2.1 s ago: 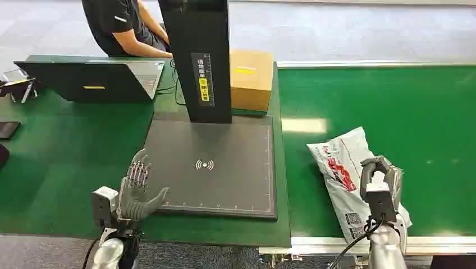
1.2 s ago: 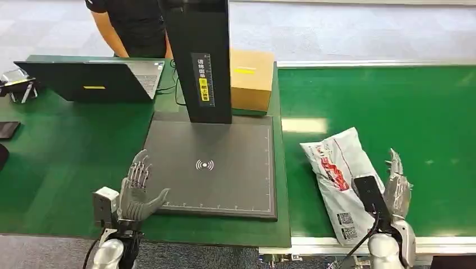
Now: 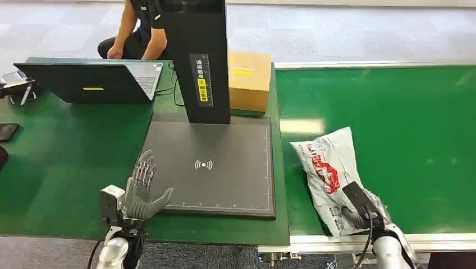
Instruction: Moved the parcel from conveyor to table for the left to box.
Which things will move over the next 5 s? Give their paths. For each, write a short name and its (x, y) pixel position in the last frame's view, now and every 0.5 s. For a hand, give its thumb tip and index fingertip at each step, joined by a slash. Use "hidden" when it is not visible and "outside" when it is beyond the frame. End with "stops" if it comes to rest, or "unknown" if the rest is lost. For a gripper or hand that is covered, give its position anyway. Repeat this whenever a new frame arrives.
white plastic parcel with red print: (334, 183) (325, 169) (319, 154) (311, 139) (249, 141) (237, 148) (225, 155) (213, 161) stops
right robot hand: (344, 211)/(362, 190) (343, 195)/(357, 179) (344, 180)/(354, 167) (342, 168)/(349, 150) (290, 154)/(284, 133) (277, 164)/(277, 132) (264, 175)/(271, 132) (251, 185)/(264, 131) (277, 190)/(304, 141) (278, 193)/(305, 144) (279, 196)/(305, 147)

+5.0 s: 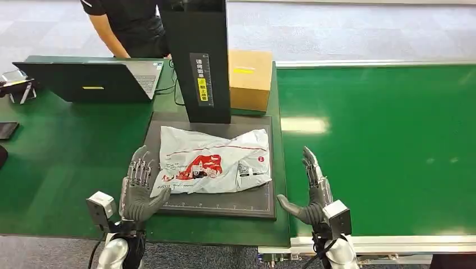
right robot hand: (279, 196)/(305, 147) (283, 195)/(309, 146) (289, 194)/(319, 144) stops

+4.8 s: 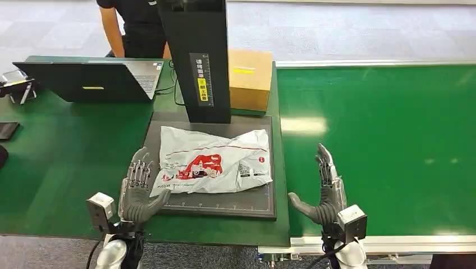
white plastic parcel with red print: (213, 161) (213, 161) (213, 161) (213, 161) (214, 162) (214, 163) (199, 166) (156, 166) (85, 172) (56, 184) (51, 193)
left robot hand: (169, 191)/(145, 148) (169, 191)/(146, 148) (176, 192)/(152, 148) (199, 198)/(175, 149) (186, 190)/(176, 158) (178, 186)/(179, 172) (162, 186)/(160, 175) (113, 179)/(112, 168) (32, 180)/(29, 172) (11, 189)/(19, 180) (33, 175)/(9, 177)

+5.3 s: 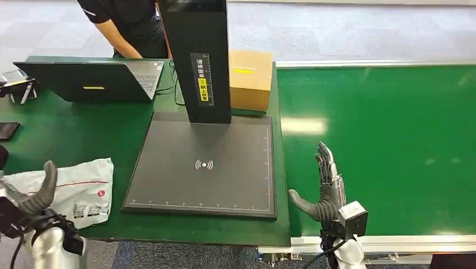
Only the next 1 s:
left robot hand: (50, 163)/(0, 173) (141, 175)/(108, 139) (176, 189)/(154, 142)
human hand on the left: outside (147, 48)/(145, 54) (146, 52)/(136, 64)

